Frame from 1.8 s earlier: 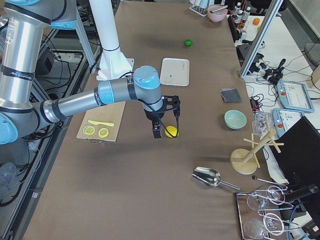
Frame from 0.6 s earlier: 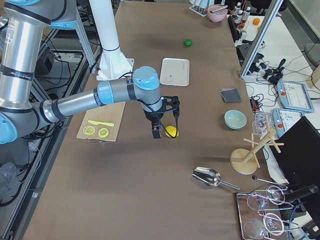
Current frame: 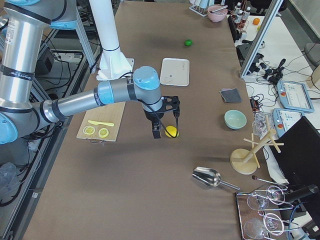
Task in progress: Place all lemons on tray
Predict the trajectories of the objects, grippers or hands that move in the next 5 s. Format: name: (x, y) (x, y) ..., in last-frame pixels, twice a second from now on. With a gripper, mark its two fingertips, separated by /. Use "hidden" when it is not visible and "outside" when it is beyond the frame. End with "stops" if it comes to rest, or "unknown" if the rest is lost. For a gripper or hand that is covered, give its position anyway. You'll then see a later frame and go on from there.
green lime: (188, 43) (188, 43) (188, 43) (188, 43) (188, 43) (188, 43) (188, 43) (187, 45) (185, 51) (182, 57) (179, 62)
robot's left gripper: outside outside (188, 12)/(185, 15) (188, 26)/(186, 30) (188, 38)/(186, 41) (187, 42)/(186, 46) (187, 43)/(186, 46) (188, 44)/(187, 46) (184, 55)/(183, 57) (179, 61)/(179, 63) (181, 51)/(180, 54)
robot's right gripper: (158, 121)/(159, 137) (160, 120)/(161, 136) (165, 115)/(164, 131) (174, 115)/(173, 129) stops

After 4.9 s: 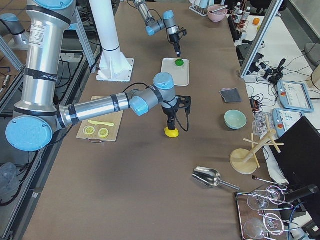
yellow lemon: (171, 131) (171, 131) (171, 131) (171, 131) (172, 130) (173, 128) (176, 104) (178, 83) (174, 77) (173, 74) (172, 74)
robot's left gripper: (180, 54)/(179, 57) (185, 36)/(183, 40) stops
robot's right gripper: (174, 115)/(173, 129) (172, 119)/(172, 132) (174, 120)/(171, 132) (176, 125)/(173, 138) (175, 125)/(172, 137) (175, 126)/(172, 135) (179, 106)/(178, 114) (178, 78)/(178, 85) (174, 71)/(174, 77) (176, 69)/(175, 78) (181, 69)/(180, 78)

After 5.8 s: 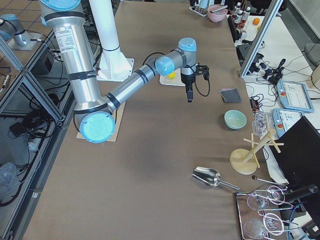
robot's left gripper: (196, 4)/(193, 10) outside outside outside outside stops
robot's right gripper: (188, 92)/(190, 103) (175, 135)/(181, 151) (153, 165)/(156, 185) (151, 165)/(154, 185) (152, 162)/(155, 182) (152, 162)/(155, 182) (152, 162)/(155, 181) (152, 159)/(156, 178) (151, 158)/(154, 177) (147, 161)/(150, 179) (145, 161)/(149, 180)

